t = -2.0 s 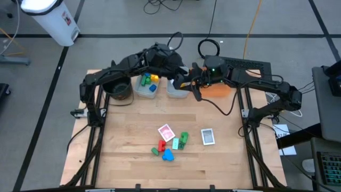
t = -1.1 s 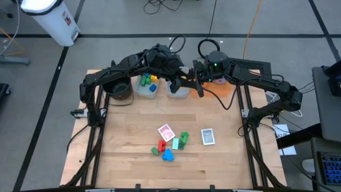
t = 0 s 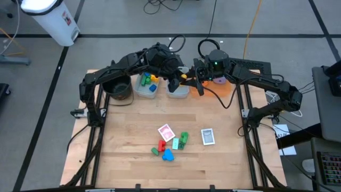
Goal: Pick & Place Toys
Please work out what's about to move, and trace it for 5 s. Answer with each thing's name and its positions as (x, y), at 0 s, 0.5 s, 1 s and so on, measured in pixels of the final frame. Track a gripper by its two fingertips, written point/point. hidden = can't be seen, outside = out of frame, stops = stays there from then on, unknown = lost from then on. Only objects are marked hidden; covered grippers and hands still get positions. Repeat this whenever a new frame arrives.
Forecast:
yellow toy block: (183, 80) (184, 79) (185, 78) (185, 77) (183, 73) (172, 59) (152, 53) (149, 65) (148, 75) (152, 77) (155, 78)
robot's left gripper: (184, 75)/(186, 79) (186, 74)/(187, 78) (187, 74)/(188, 77) (186, 73)/(188, 76) (185, 69)/(186, 73) (173, 52)/(175, 55) (152, 47)/(155, 50) (148, 61)/(151, 63) (147, 72)/(150, 73) (149, 74)/(152, 75) (153, 78)/(156, 79)
robot's right gripper: (180, 83)/(180, 79) (180, 83)/(180, 79) (180, 83)/(180, 78) (181, 84)/(180, 77) (184, 81)/(183, 74) (188, 77)/(188, 70) (190, 76)/(190, 70) (190, 76)/(190, 70) (189, 75)/(190, 70) (186, 78)/(188, 72) (185, 81)/(187, 76)

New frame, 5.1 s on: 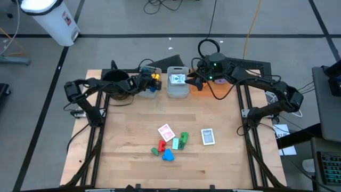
robot's left gripper: (154, 78)/(157, 79) (153, 78)/(156, 79) (152, 77)/(157, 79) (154, 70)/(159, 72) (158, 63)/(161, 64) (162, 62)/(162, 64) (169, 86)/(168, 89) (167, 115)/(166, 120) (157, 136)/(157, 143) (156, 135)/(156, 142) (158, 128)/(159, 136)
robot's right gripper: (185, 81)/(187, 76) (185, 81)/(187, 76) (185, 81)/(187, 76) (185, 81)/(187, 76) (185, 81)/(187, 77) (182, 87)/(184, 83) (180, 102)/(180, 96) (179, 124)/(179, 117) (181, 138)/(182, 130) (191, 134)/(196, 128) (194, 128)/(199, 124)

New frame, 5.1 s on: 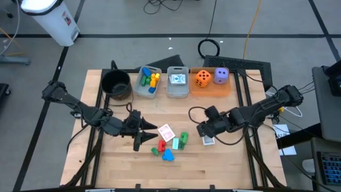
blue playing card box: (208, 137) (208, 137) (208, 137) (208, 137) (208, 137) (208, 137) (208, 137) (208, 137) (208, 137) (208, 137) (200, 128)
robot's right gripper: (200, 126)/(206, 123) (199, 124)/(205, 121) (197, 130)/(206, 124) (199, 141)/(210, 134) (203, 136)/(215, 135) (202, 136)/(215, 134) (203, 134)/(215, 132) (203, 135)/(216, 132) (204, 135)/(216, 132) (206, 136)/(215, 133) (197, 127)/(206, 126)

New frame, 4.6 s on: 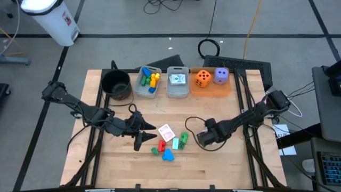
blue playing card box: (208, 137) (198, 125) (182, 104) (175, 95) (174, 90) (174, 88) (174, 87) (174, 87) (170, 83) (166, 78) (161, 74)
robot's left gripper: (157, 128)/(158, 136) (157, 128)/(158, 136) (165, 120)/(167, 129) (171, 106)/(174, 114) (169, 96)/(174, 104) (170, 90)/(175, 97) (170, 87)/(174, 94) (170, 88)/(173, 91) (170, 88)/(172, 90) (168, 85)/(170, 88) (159, 78)/(161, 80)
robot's right gripper: (206, 136)/(215, 133) (194, 122)/(202, 122) (180, 100)/(183, 100) (175, 93)/(175, 95) (175, 87)/(174, 90) (175, 85)/(174, 89) (175, 85)/(174, 89) (174, 86)/(174, 89) (174, 86)/(174, 89) (174, 85)/(173, 87) (172, 88)/(171, 87)

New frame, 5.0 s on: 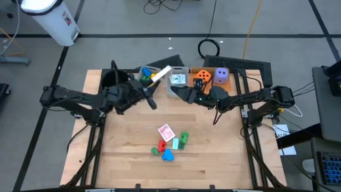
blue playing card box: (161, 74) (167, 74) (173, 75) (179, 75) (180, 77) (178, 77) stops
robot's left gripper: (159, 78)/(161, 80) (159, 77)/(161, 79) (171, 73)/(172, 74) (176, 74)/(177, 74) (178, 76)/(180, 76) (176, 76)/(178, 75) (175, 75)/(177, 74) (175, 76)/(177, 75) (177, 74)/(179, 73) stops
robot's right gripper: (172, 88)/(171, 87) (177, 89)/(175, 86) (195, 87)/(196, 81) (196, 86)/(197, 80) (195, 82)/(198, 77) (194, 87)/(198, 84) stops

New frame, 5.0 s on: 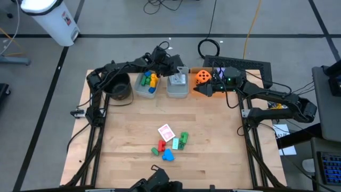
robot's left gripper: (175, 73)/(179, 72) (175, 75)/(179, 72) (168, 71)/(172, 68) (163, 50)/(167, 49) (155, 27)/(155, 29) (162, 36)/(161, 40) (163, 58)/(161, 63) (148, 79)/(147, 84) (147, 100)/(148, 105) (147, 117)/(146, 122) (149, 127)/(149, 133)
robot's right gripper: (194, 88)/(196, 85) (194, 88)/(196, 85) (194, 88)/(196, 85) (193, 85)/(195, 81) (193, 82)/(195, 78) (193, 83)/(194, 79) (194, 87)/(194, 83) (193, 88)/(193, 85) (182, 102)/(184, 95) (169, 123)/(172, 113) (168, 129)/(171, 117)

